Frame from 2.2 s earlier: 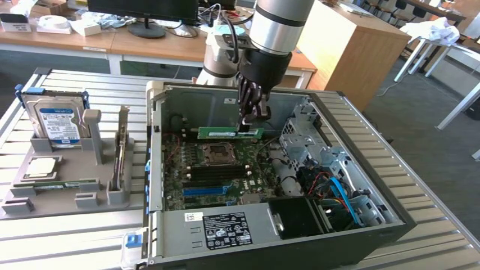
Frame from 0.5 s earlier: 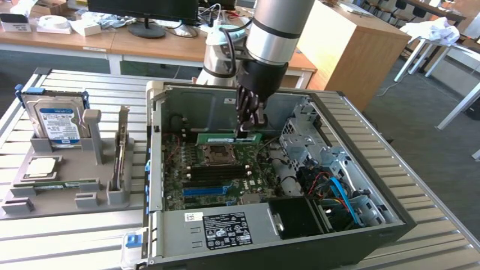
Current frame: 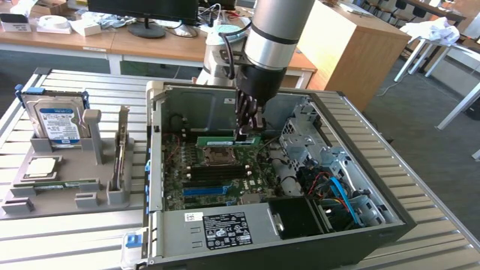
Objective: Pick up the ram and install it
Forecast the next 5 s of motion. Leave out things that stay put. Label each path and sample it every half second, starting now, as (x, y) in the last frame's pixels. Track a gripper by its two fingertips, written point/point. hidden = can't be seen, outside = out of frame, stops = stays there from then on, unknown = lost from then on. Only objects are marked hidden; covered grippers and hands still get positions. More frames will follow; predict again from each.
green RAM stick: (228, 142) (227, 144) (227, 147) (227, 149) (226, 150) (226, 151) (226, 153) (225, 154) stops
gripper: (239, 139)/(239, 139) (238, 141)/(238, 142) (237, 144)/(237, 144) (237, 146)/(237, 146) (236, 147)/(236, 148) (236, 148)/(236, 149) (235, 150)/(235, 150) (235, 151)/(235, 151) stops

